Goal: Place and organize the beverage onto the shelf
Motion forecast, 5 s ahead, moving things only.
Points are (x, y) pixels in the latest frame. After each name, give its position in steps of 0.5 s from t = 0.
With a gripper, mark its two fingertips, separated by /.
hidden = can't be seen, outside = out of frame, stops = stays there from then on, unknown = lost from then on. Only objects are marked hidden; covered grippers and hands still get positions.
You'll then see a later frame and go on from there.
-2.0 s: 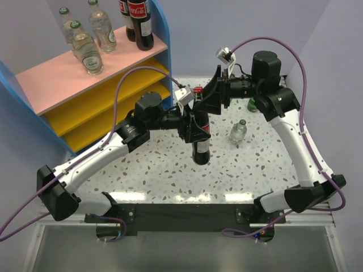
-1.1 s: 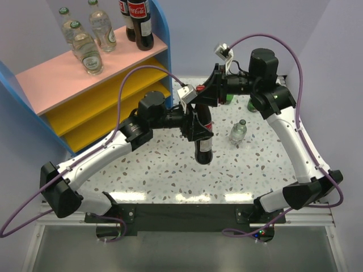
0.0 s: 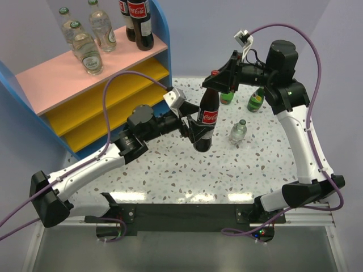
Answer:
Coca-Cola bottle: (208, 115) (208, 113) (204, 119) (192, 123) (173, 95) (152, 54) (138, 30) (125, 23) (123, 23) (123, 23) (120, 20)
robot's left gripper: (201, 109)/(213, 126) (207, 111)/(219, 124) (205, 113)/(216, 124) (191, 124)/(203, 136) (171, 98)/(186, 109) (144, 54)/(166, 63) (130, 30)/(153, 36) (113, 20)/(136, 23) (110, 20)/(132, 23) (113, 20)/(134, 22) (110, 17)/(130, 19)
robot's right gripper: (203, 83)/(205, 79) (204, 81)/(207, 78) (204, 82)/(207, 76) (208, 84)/(213, 72) (225, 80)/(234, 69) (229, 84)/(240, 75) (230, 87)/(241, 79) (233, 86)/(245, 79) stops

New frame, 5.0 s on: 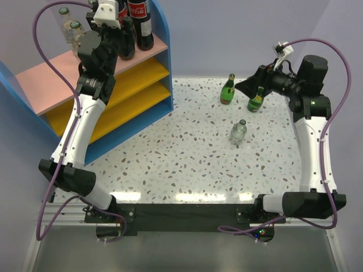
robot's left gripper: (110, 17)/(130, 19) (111, 18)/(131, 21) (112, 18)/(132, 21) (111, 19)/(131, 22) (95, 4)/(123, 7) outside/(125, 5) outside/(122, 2) outside/(118, 2) (94, 14)/(115, 20) (112, 34)/(125, 36) (114, 37)/(125, 39)

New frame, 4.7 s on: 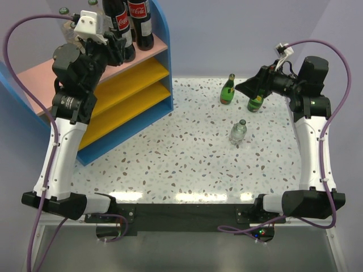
robot's left gripper: (113, 36)/(125, 38) (113, 38)/(125, 39) (115, 39)/(126, 40) (116, 38)/(128, 39) (115, 37)/(128, 38) (116, 35)/(128, 37) (115, 34)/(129, 36) (106, 29)/(133, 38) (114, 102)/(136, 114) (125, 137)/(143, 146) (127, 138)/(144, 146)
robot's right gripper: (236, 86)/(247, 81) (237, 86)/(248, 81) (238, 86)/(248, 80) (238, 86)/(249, 80) (238, 85)/(249, 80) (239, 85)/(249, 80) (239, 85)/(250, 80) (239, 88)/(249, 82) (240, 110)/(252, 100) (237, 124)/(249, 113) (234, 130)/(247, 119)

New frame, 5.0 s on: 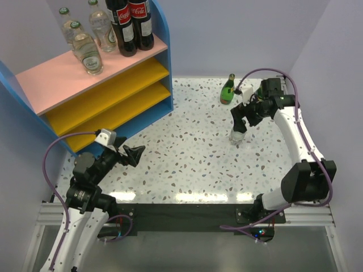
clear glass bottle with green cap: (238, 133) (238, 133) (238, 133) (237, 135) (230, 133) (227, 131) hidden hidden hidden hidden hidden
robot's left gripper: (127, 138)/(144, 146) (127, 138)/(144, 146) (129, 138)/(146, 145) (141, 134)/(157, 143) (185, 137)/(200, 150) (211, 128)/(227, 140) (214, 124)/(229, 134) (214, 125)/(227, 135) (192, 136)/(205, 145) (167, 102)/(186, 107) (125, 62)/(149, 61)
robot's right gripper: (234, 130)/(247, 119) (236, 127)/(246, 120) (238, 125)/(242, 122) (236, 126)/(240, 123) (232, 122)/(236, 120) (228, 120)/(232, 118) (225, 120)/(229, 119) (223, 120)/(228, 119) (218, 116)/(229, 113) (228, 113)/(239, 111) (228, 113)/(239, 111)

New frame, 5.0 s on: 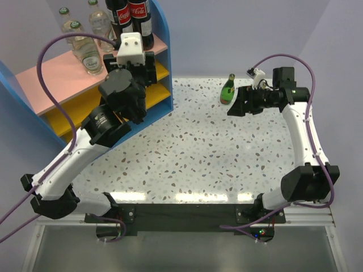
robot's left gripper: (124, 60)/(147, 58) (120, 45)/(142, 46) (107, 39)/(130, 38) (105, 38)/(127, 37) (104, 40)/(125, 40) (102, 41)/(123, 39) stops

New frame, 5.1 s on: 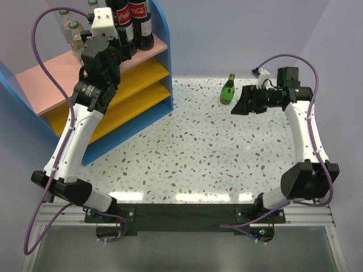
robot's left gripper: (100, 41)/(121, 39) (99, 41)/(121, 39) (95, 35)/(118, 32) (93, 31)/(117, 29) (88, 24)/(114, 23) (87, 21)/(104, 22) (129, 46)/(129, 46) (121, 53)/(121, 53) (121, 54)/(121, 54) (118, 54)/(118, 54) (68, 65)/(68, 65)

